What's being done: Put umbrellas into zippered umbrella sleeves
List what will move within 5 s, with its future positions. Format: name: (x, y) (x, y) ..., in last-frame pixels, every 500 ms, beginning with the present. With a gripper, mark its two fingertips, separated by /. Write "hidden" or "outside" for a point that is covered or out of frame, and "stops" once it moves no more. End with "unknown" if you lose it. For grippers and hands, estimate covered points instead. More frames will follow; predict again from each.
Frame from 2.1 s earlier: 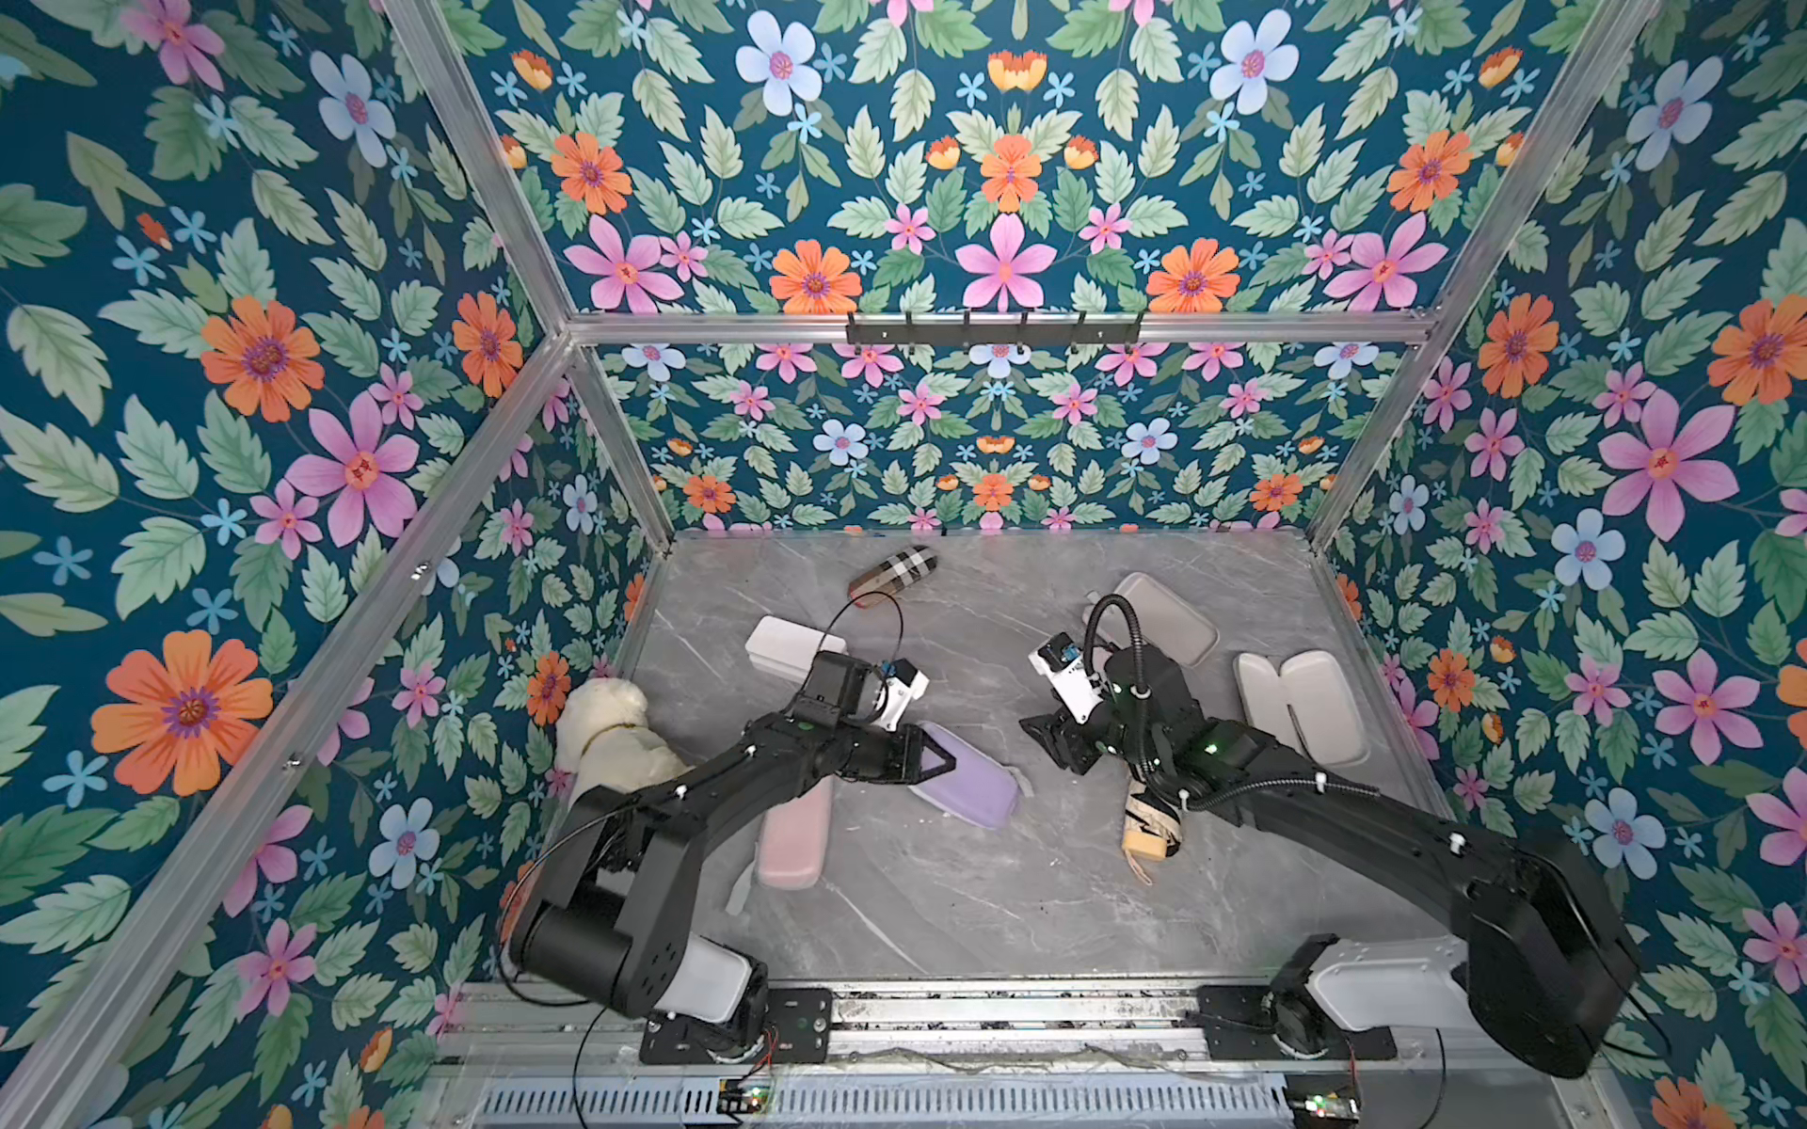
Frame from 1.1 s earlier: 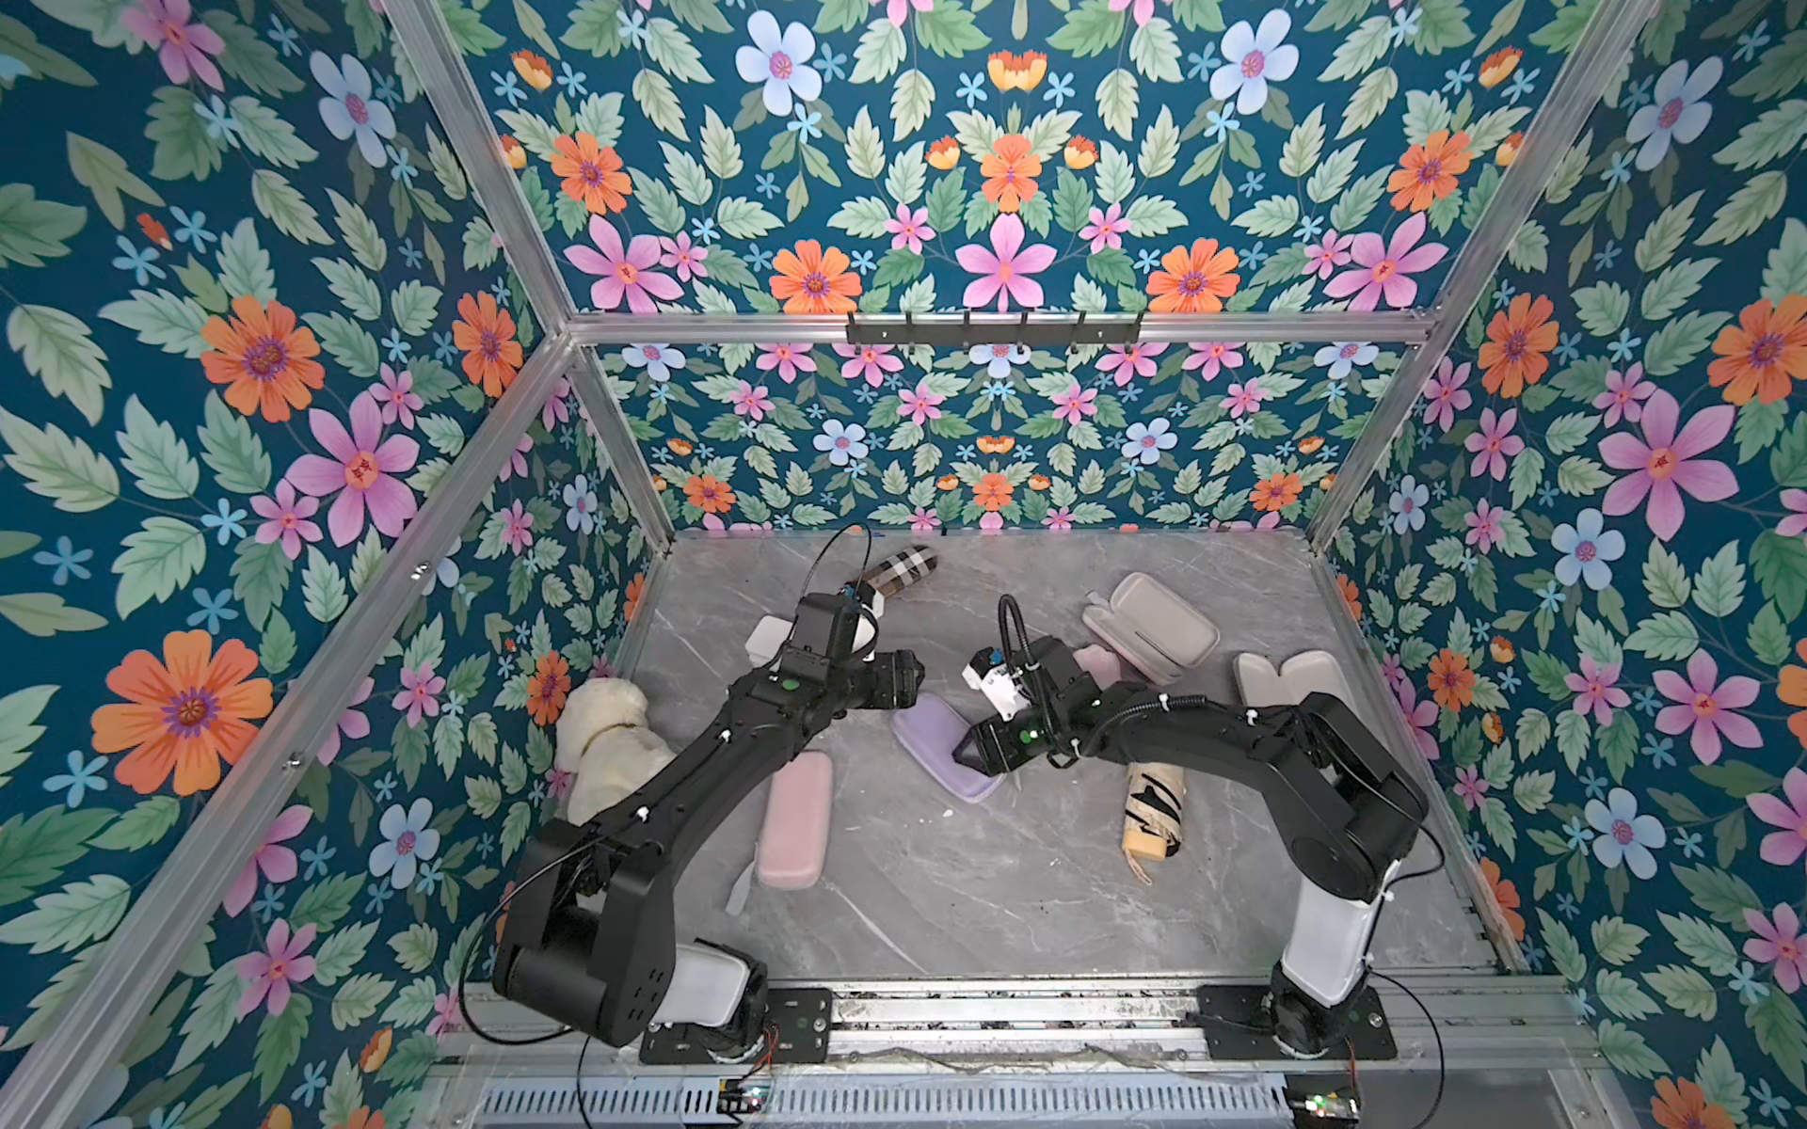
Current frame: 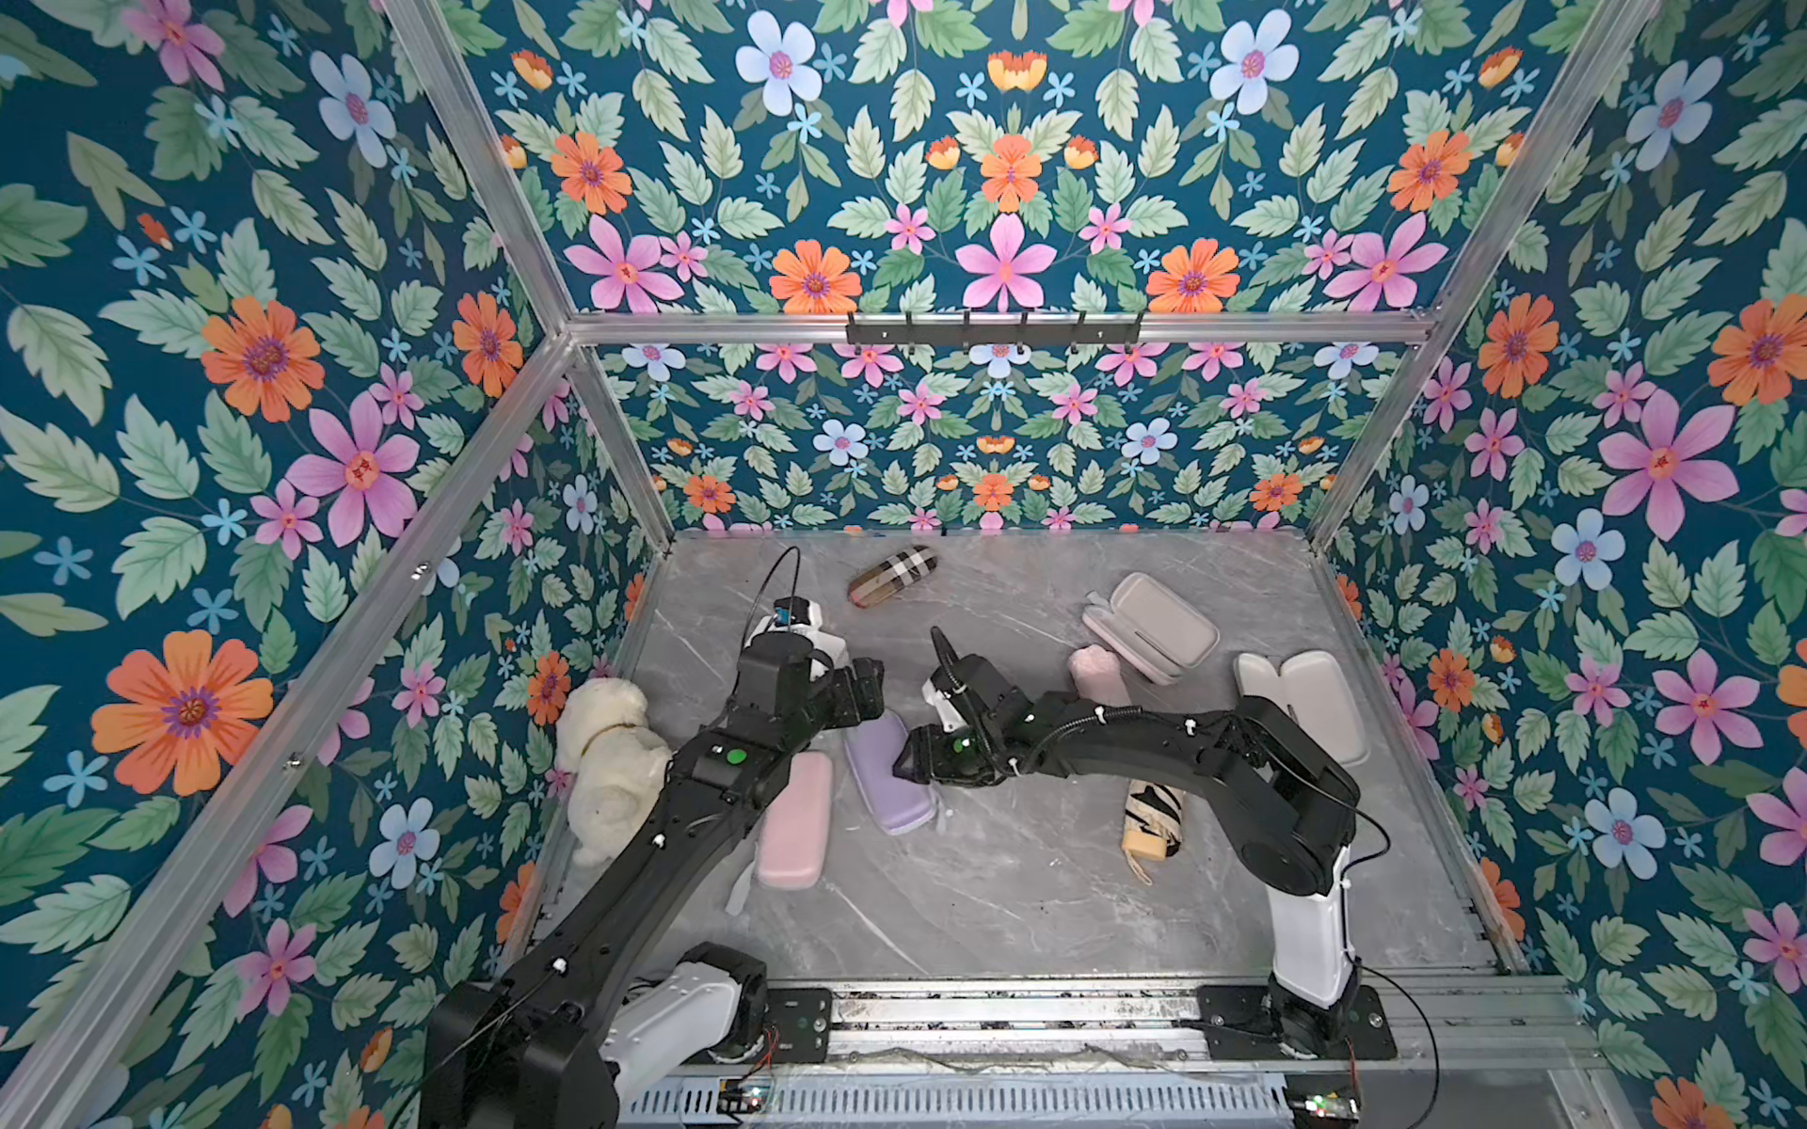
pink zippered sleeve with grey lining: (1149, 627) (1149, 627) (1149, 627) (1144, 622) (1130, 631) (1074, 695) (1019, 759) (1022, 759) (1014, 762) (1005, 773) (1014, 786)
folded pink umbrella: (1104, 697) (1104, 697) (1104, 697) (1104, 697) (1104, 697) (1104, 697) (1104, 697) (1104, 697) (1087, 700) (1090, 706) (1063, 740)
beige zippered sleeve with grey lining: (1302, 708) (1302, 708) (1302, 708) (1325, 724) (1344, 737) hidden hidden (1350, 739) stops
robot's left gripper: (822, 677)/(883, 668) (812, 685)/(869, 670) (848, 693)/(899, 680) (854, 701)/(899, 688) (853, 700)/(898, 687) (859, 713)/(904, 697) (906, 697)/(956, 688) (942, 725)/(982, 718) (957, 749)/(972, 744) stops
robot's right gripper: (898, 767)/(932, 770) (1071, 680)/(1121, 689) (1124, 674)/(1170, 666) (1144, 671)/(1150, 669) (1064, 689)/(1065, 688) (980, 742)/(1018, 744) (1080, 668)/(1141, 674) (1080, 680)/(1116, 682) (1079, 630)/(1090, 631) (1065, 667)/(1117, 672) (1080, 674)/(1098, 676)

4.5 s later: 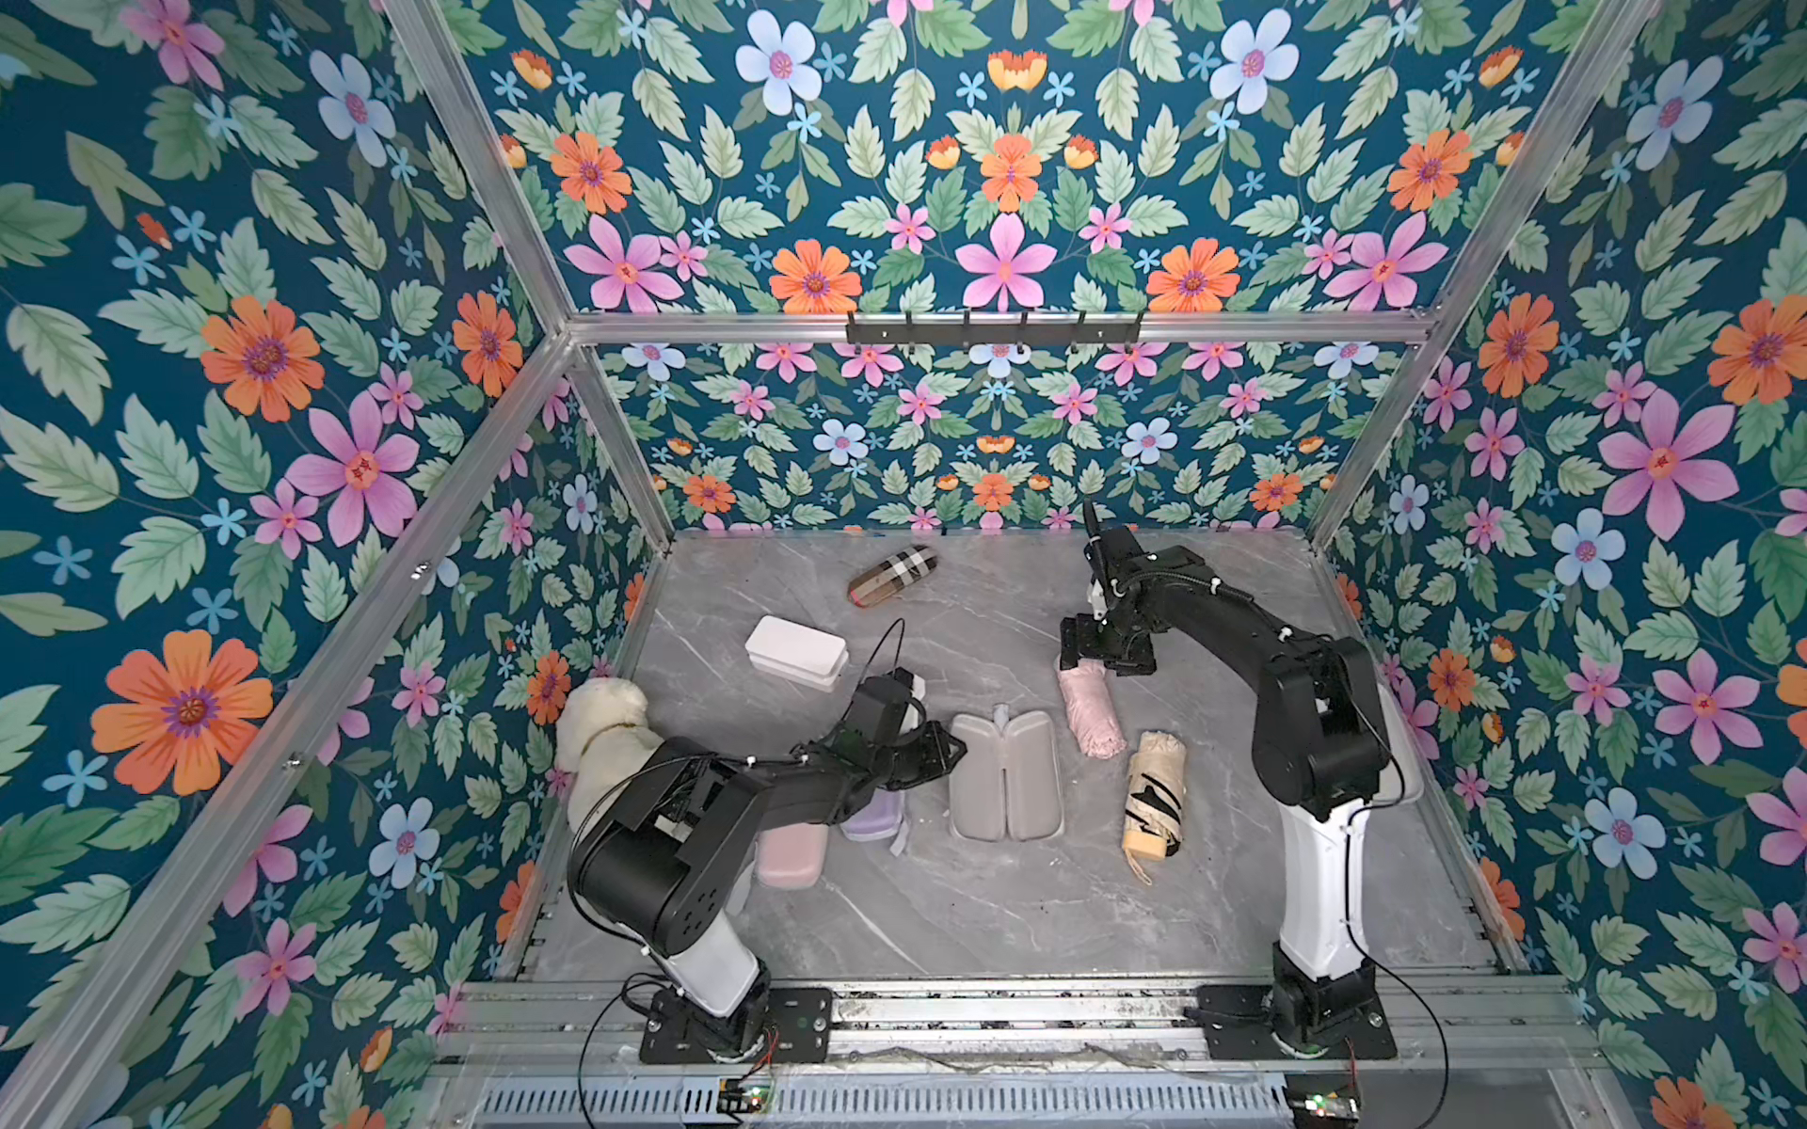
pink zippered sleeve with grey lining: (1005, 773) (1014, 786) (1022, 798) (1031, 810) (1033, 817) (1033, 816) (1024, 825) (1010, 827) (1020, 825) stops
folded pink umbrella: (1090, 706) (1063, 740) (1037, 775) (1011, 810) (1011, 819) (1008, 819) hidden hidden hidden (1011, 824) hidden
robot's left gripper: (956, 753)/(965, 750) (957, 755)/(964, 752) (964, 759)/(966, 758) (975, 788)/(977, 787) (971, 795)/(981, 789) (939, 795)/(972, 781) (971, 800)/(999, 792) (965, 796)/(984, 790) (963, 829)/(987, 823) (973, 820)/(988, 817) (984, 829)/(994, 827)
robot's right gripper: (1065, 667)/(1117, 672) (1080, 674)/(1098, 676) (1019, 678)/(1037, 678) (995, 767)/(1012, 768) (977, 789)/(1022, 792) (1039, 738)/(1086, 749) (1035, 776)/(1064, 795) (987, 796)/(1012, 815) (1005, 783)/(1029, 800) (1050, 798)/(1069, 813) (1025, 808)/(1047, 819)

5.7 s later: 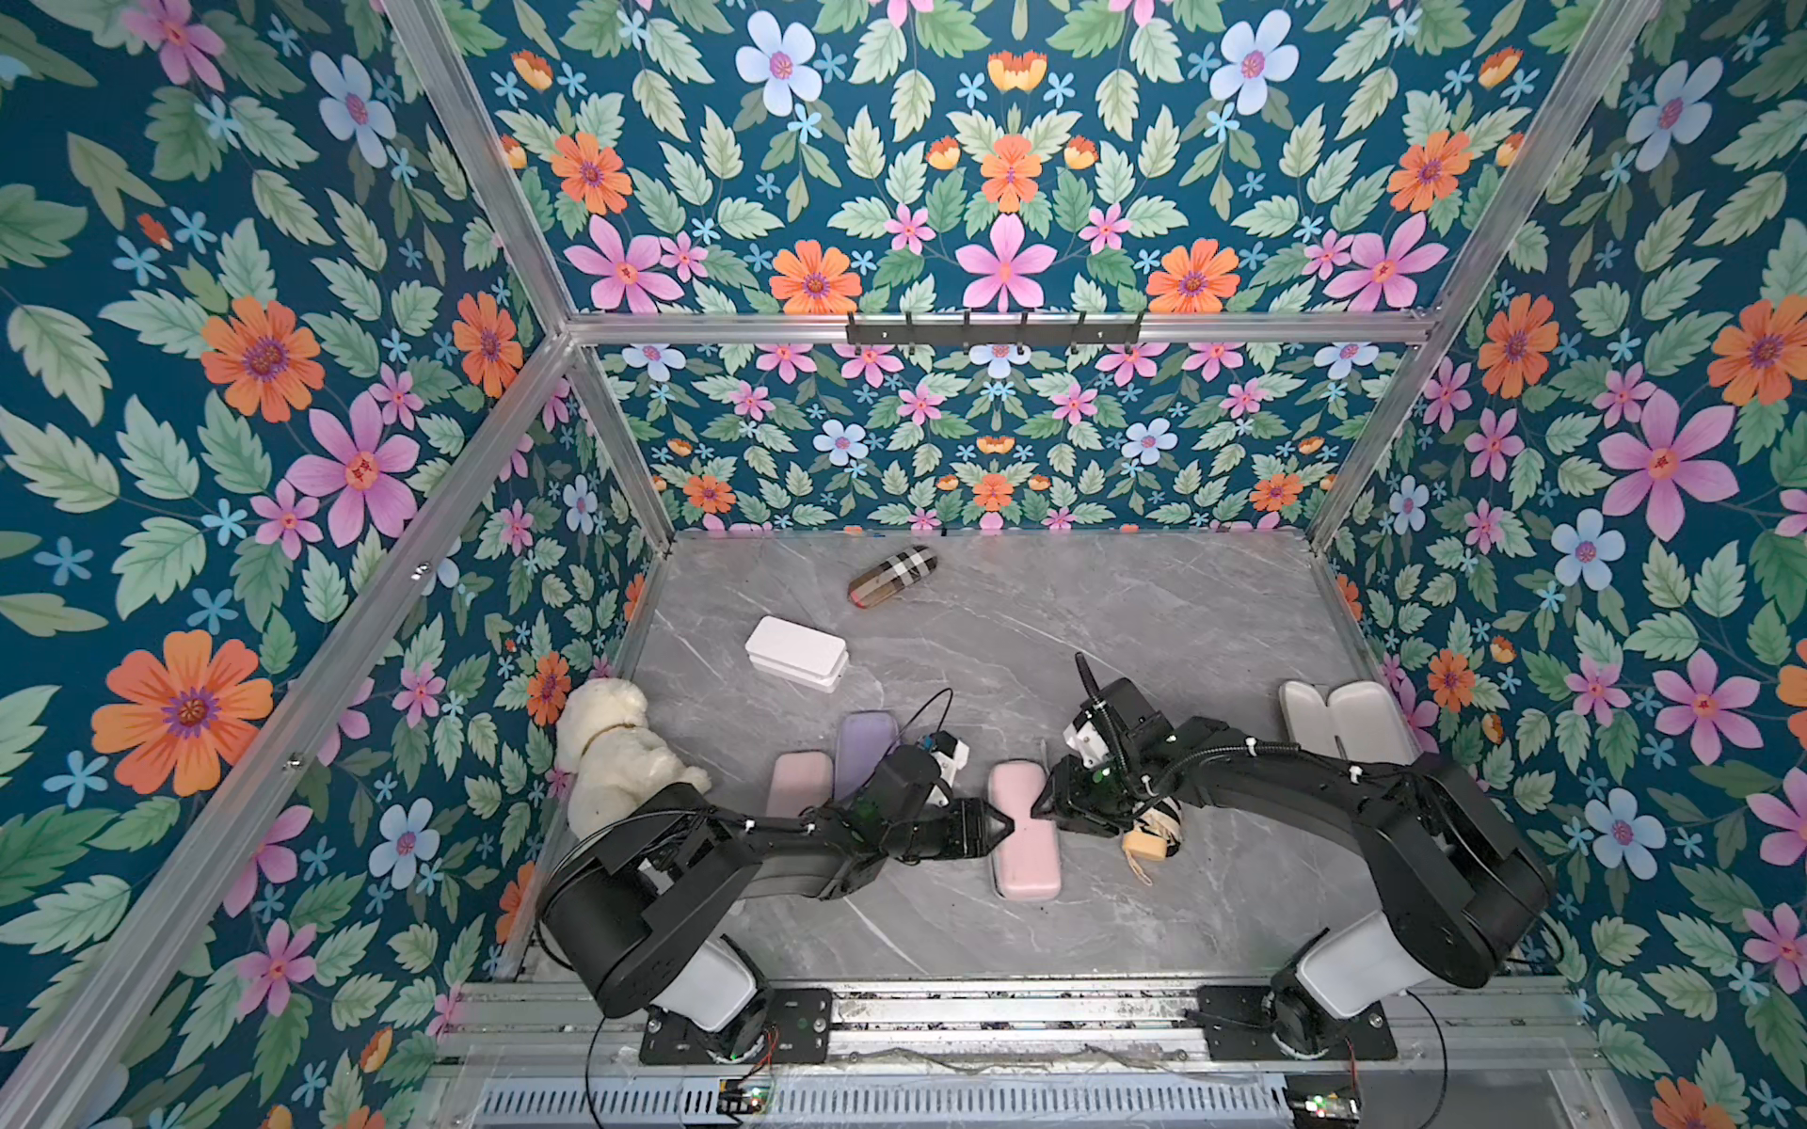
pink zippered sleeve with grey lining: (1022, 830) (1023, 833) (1023, 824) (1008, 787) (982, 771) (978, 741) (977, 731) (976, 731) (974, 733) (967, 726) (960, 711)
robot's left gripper: (981, 833)/(1011, 830) (995, 839)/(1004, 837) (999, 833)/(1007, 831) (976, 790)/(998, 781) (985, 739)/(990, 737) (983, 695)/(991, 697) (985, 702)/(994, 704) (985, 701)/(994, 704) (983, 701)/(992, 703) (968, 688)/(977, 689) (957, 683)/(965, 682)
robot's right gripper: (1033, 813)/(1060, 825) (1045, 846)/(1071, 863) (1030, 842)/(1035, 847) (1014, 796)/(1018, 800) (997, 792)/(1006, 800) (1053, 756)/(1074, 744) (1022, 723)/(1042, 703) (1008, 722)/(1028, 699) (1008, 716)/(1010, 713) (988, 768)/(989, 766) (963, 806)/(964, 805)

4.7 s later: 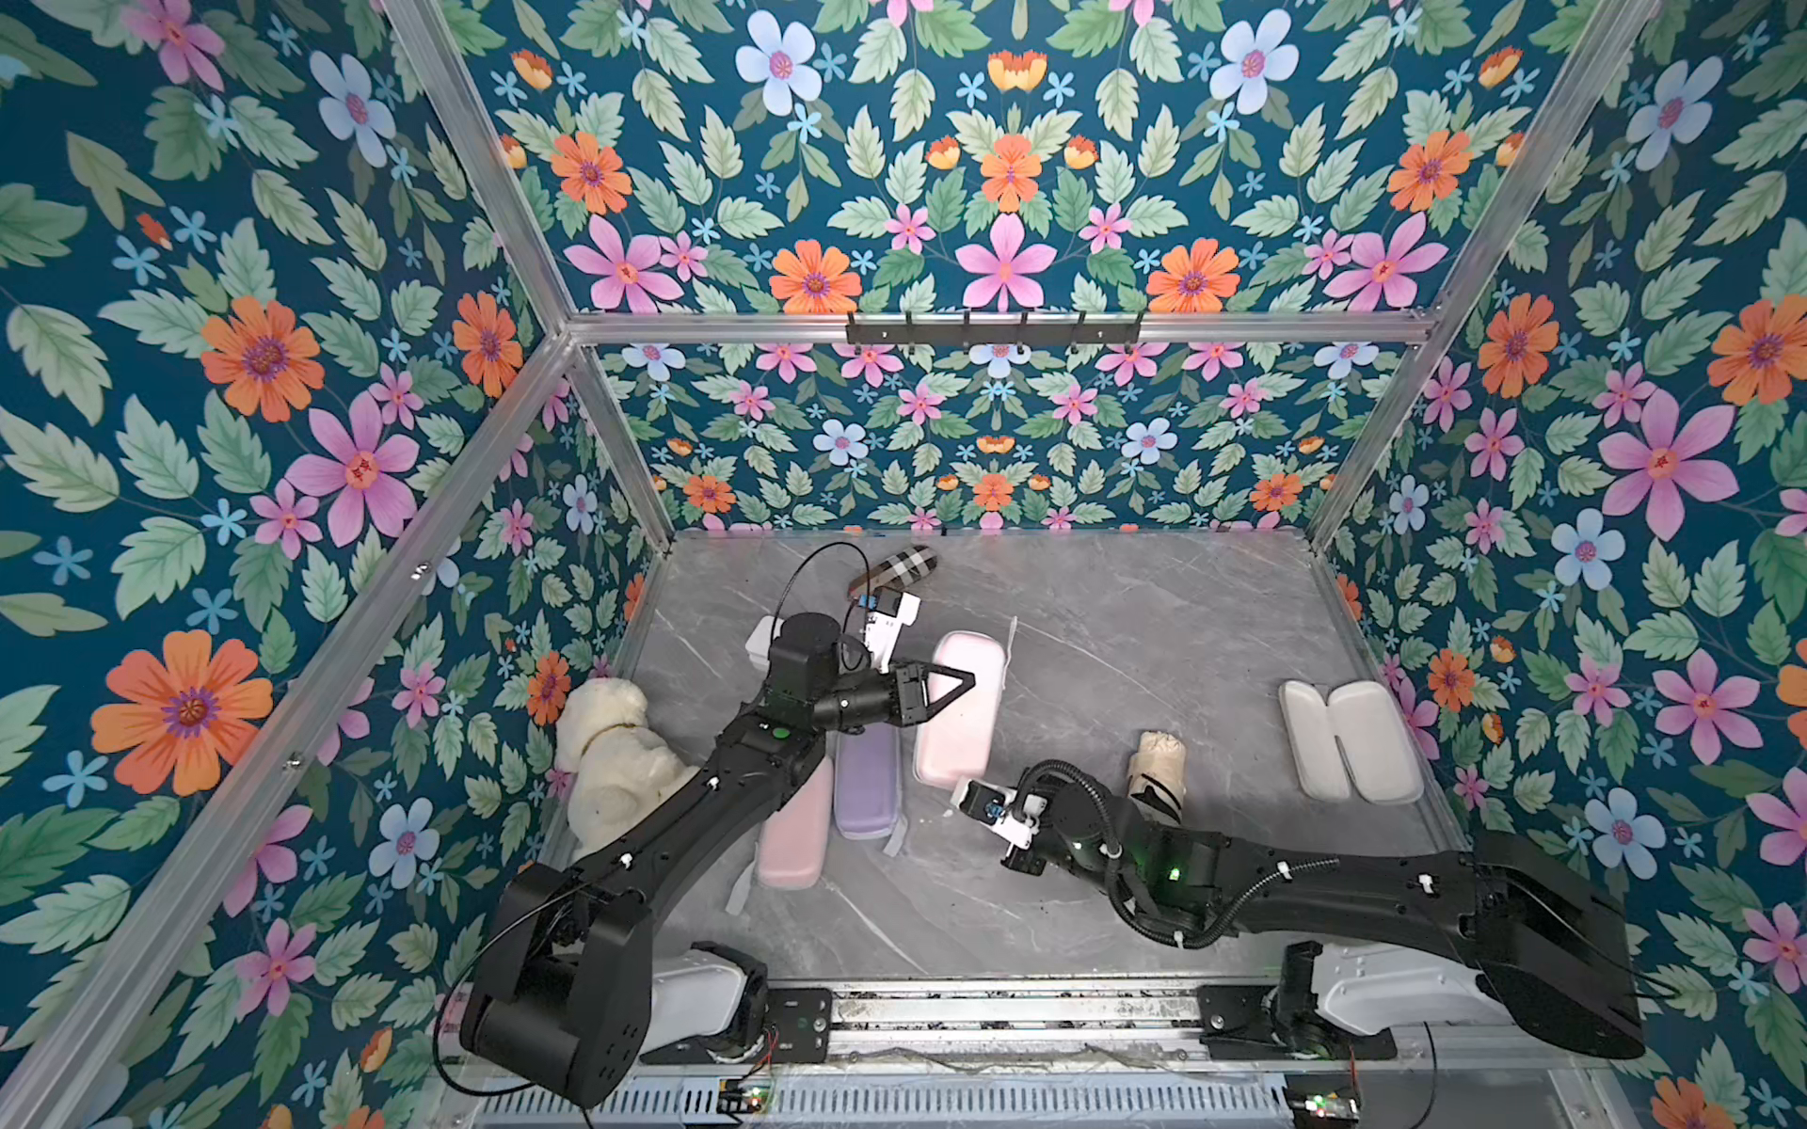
pink zippered sleeve with grey lining: (960, 711) (960, 711) (926, 686) (927, 680) (950, 678) (995, 662) (996, 689) (971, 682) (947, 658) stops
robot's left gripper: (962, 676)/(971, 677) (954, 675)/(963, 673) (908, 659)/(918, 655) (903, 661)/(911, 655) (932, 655)/(939, 649) (897, 634)/(919, 622) (968, 669)/(980, 669) (927, 656)/(937, 652) (909, 640)/(920, 636) stops
robot's right gripper: (974, 795)/(974, 793) (948, 799)/(949, 798) (931, 773)/(952, 762) (981, 721)/(1003, 731) (966, 683)/(975, 698) (1025, 652)/(1026, 658) (1022, 698)/(1024, 701) (1055, 721)/(1065, 726) (1036, 723)/(1061, 709) (1013, 681)/(1033, 667) (1000, 685)/(1002, 683)

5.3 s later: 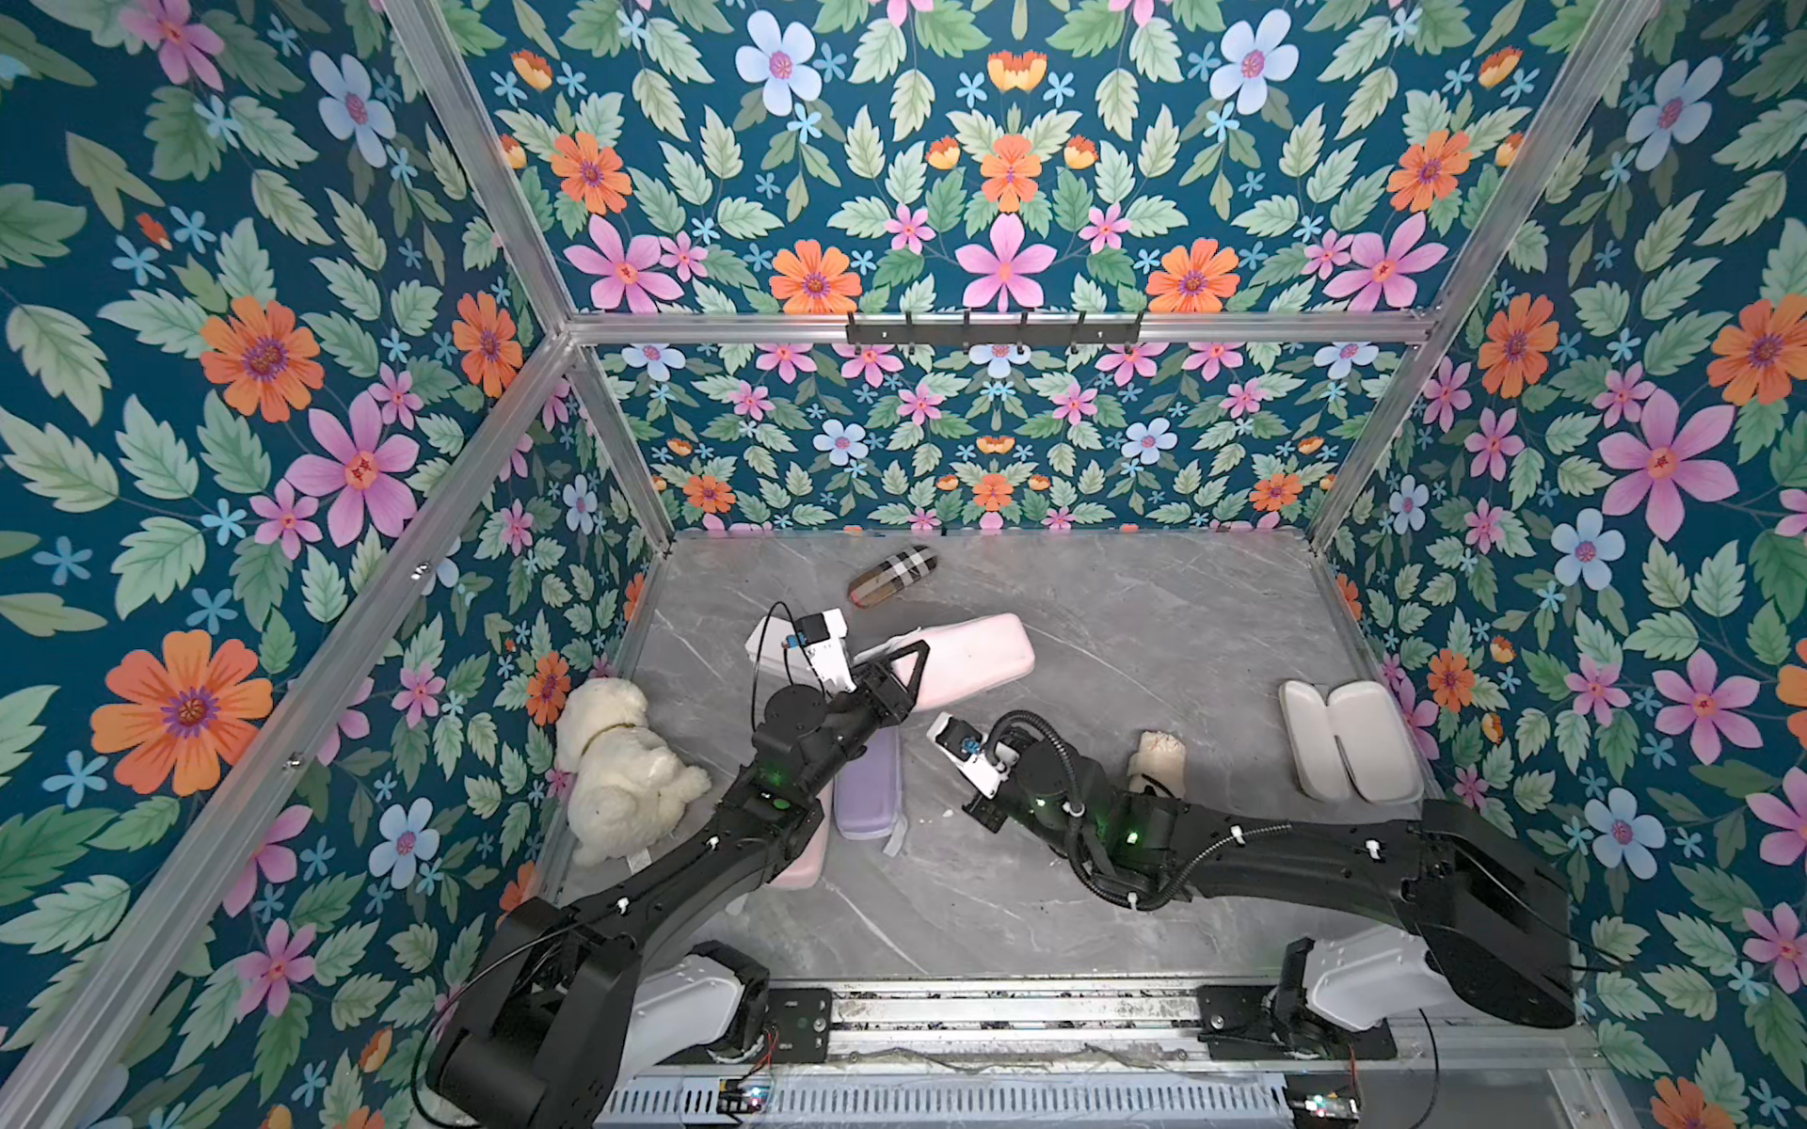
pink zippered sleeve with grey lining: (949, 666) (971, 675) (975, 676) (980, 674) (983, 667) (983, 667) (990, 674) (991, 680) (985, 686) (1027, 659) (1018, 696)
robot's left gripper: (915, 652)/(928, 647) (932, 669)/(944, 663) (926, 676)/(936, 668) (930, 662)/(942, 656) (942, 667)/(956, 662) (937, 662)/(951, 657) (950, 671)/(964, 666) (929, 675)/(943, 670) (945, 684)/(956, 677) (940, 685)/(960, 672) (946, 683)/(981, 685)
robot's right gripper: (947, 741)/(949, 739) (915, 756)/(921, 749) (1004, 719)/(1033, 717) (1011, 742)/(1029, 735) (993, 711)/(1018, 696) (1004, 692)/(1005, 691) (957, 745)/(959, 744) (980, 742)/(1008, 723) (994, 702)/(1016, 710) (1005, 673)/(1008, 678) (1018, 713)/(1021, 714)

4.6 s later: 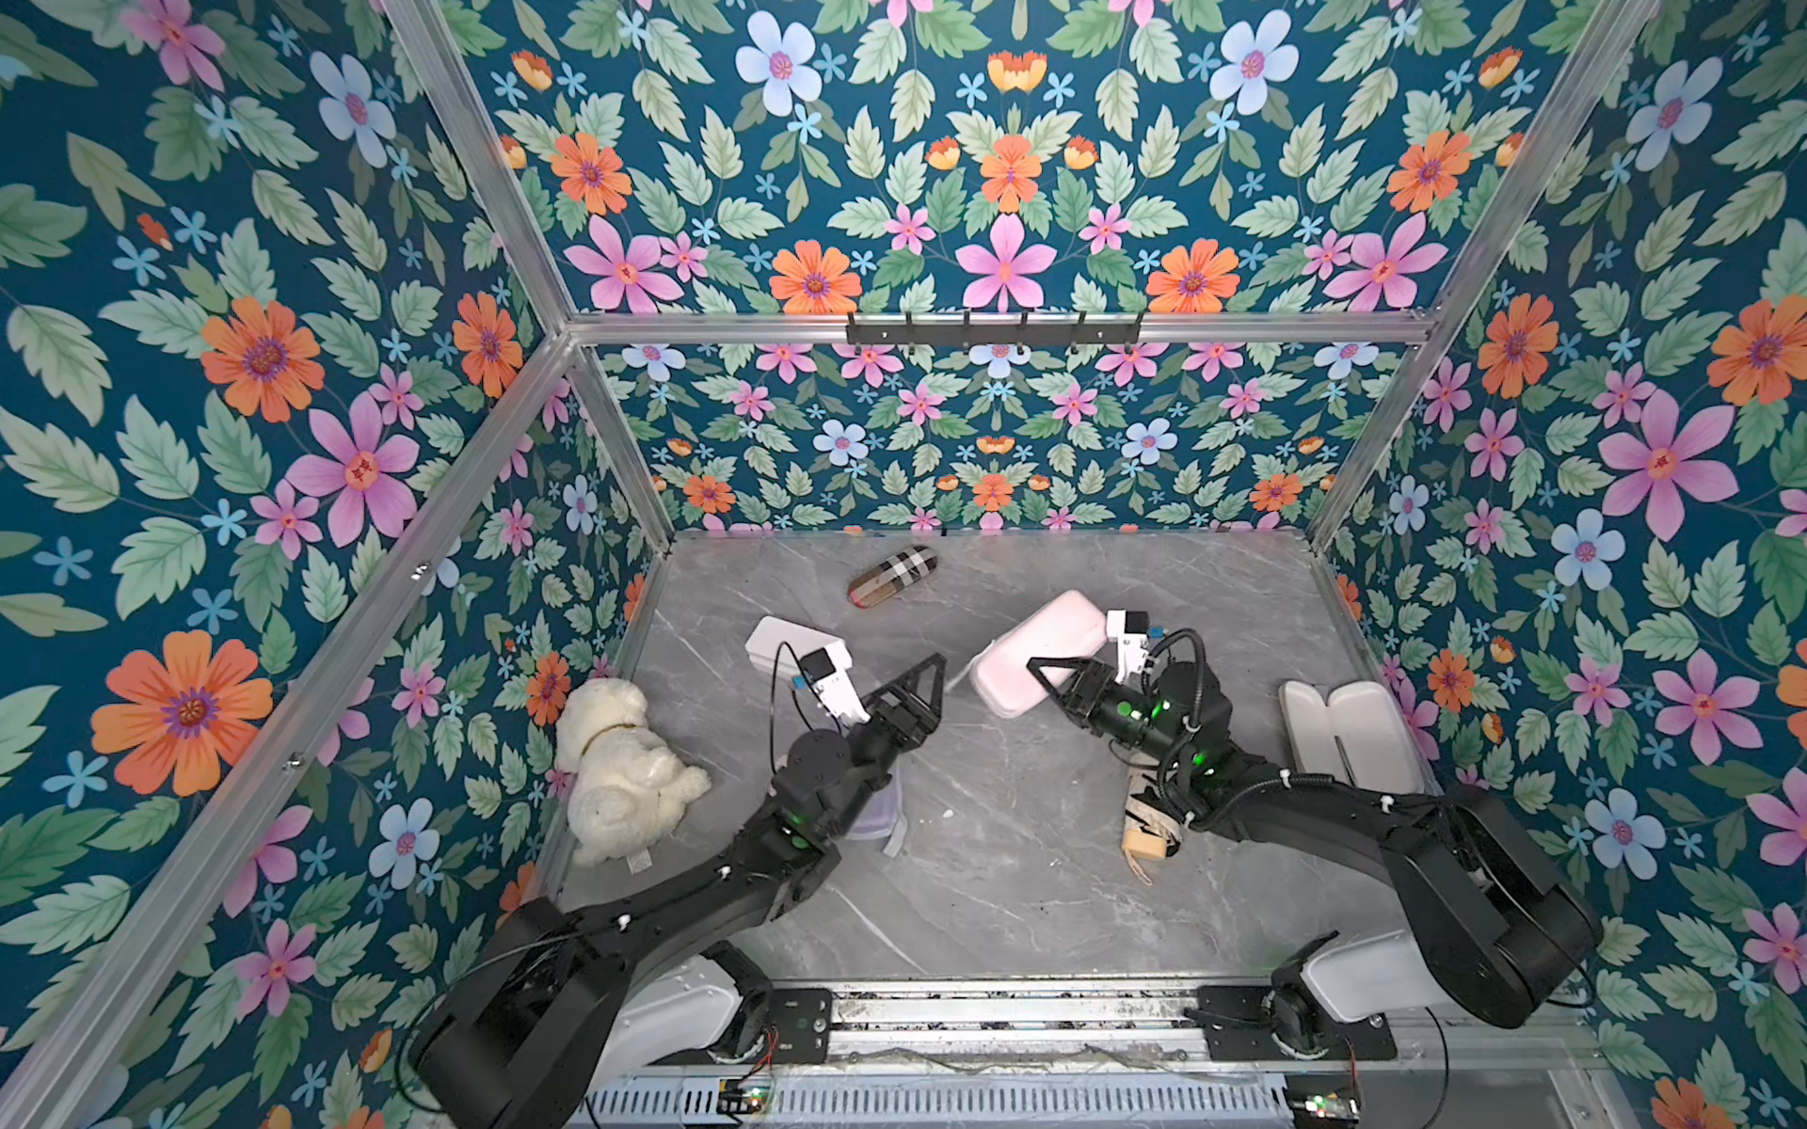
pink zippered sleeve with grey lining: (1036, 652) (1014, 706) (998, 735) (979, 741) (954, 725) (934, 701) (932, 692) (935, 694) (937, 699) (944, 710) (964, 730)
robot's left gripper: (918, 673)/(943, 659) (956, 691)/(987, 695) (959, 700)/(982, 697) (958, 700)/(977, 702) (981, 691)/(984, 691) (929, 651)/(939, 652) (933, 646)/(941, 647) (935, 650)/(943, 650) (937, 649)/(944, 649) (936, 661)/(944, 661) (929, 668)/(937, 666)
robot's right gripper: (1030, 663)/(1034, 669) (1013, 730)/(1015, 731) (996, 744)/(999, 745) (982, 761)/(983, 761) (973, 750)/(976, 749) (1018, 767)/(1036, 757) (995, 791)/(1013, 766) (965, 769)/(978, 751) (975, 757)/(978, 753) (964, 793)/(965, 792) (920, 801)/(921, 800)

